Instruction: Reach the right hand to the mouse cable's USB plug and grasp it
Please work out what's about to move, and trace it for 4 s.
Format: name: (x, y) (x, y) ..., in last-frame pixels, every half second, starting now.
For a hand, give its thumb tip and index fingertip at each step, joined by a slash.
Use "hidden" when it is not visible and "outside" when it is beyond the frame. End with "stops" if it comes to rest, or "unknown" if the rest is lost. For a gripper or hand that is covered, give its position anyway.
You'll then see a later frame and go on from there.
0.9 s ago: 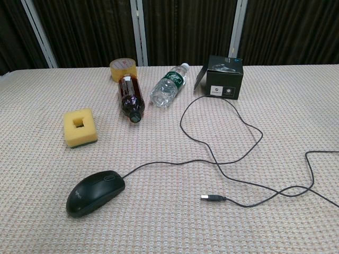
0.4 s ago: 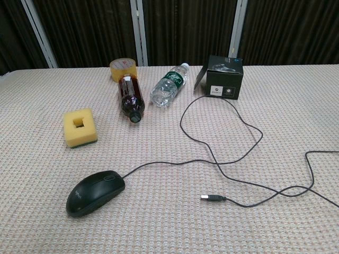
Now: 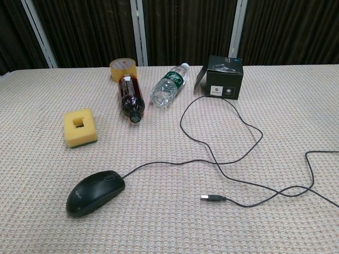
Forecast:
right robot hand: outside outside (294, 159)/(286, 132) (247, 190)/(244, 169) (231, 199)/(230, 182) (219, 202)/(218, 188) (210, 204)/(212, 191) (208, 203)/(212, 193) (208, 204)/(212, 195)

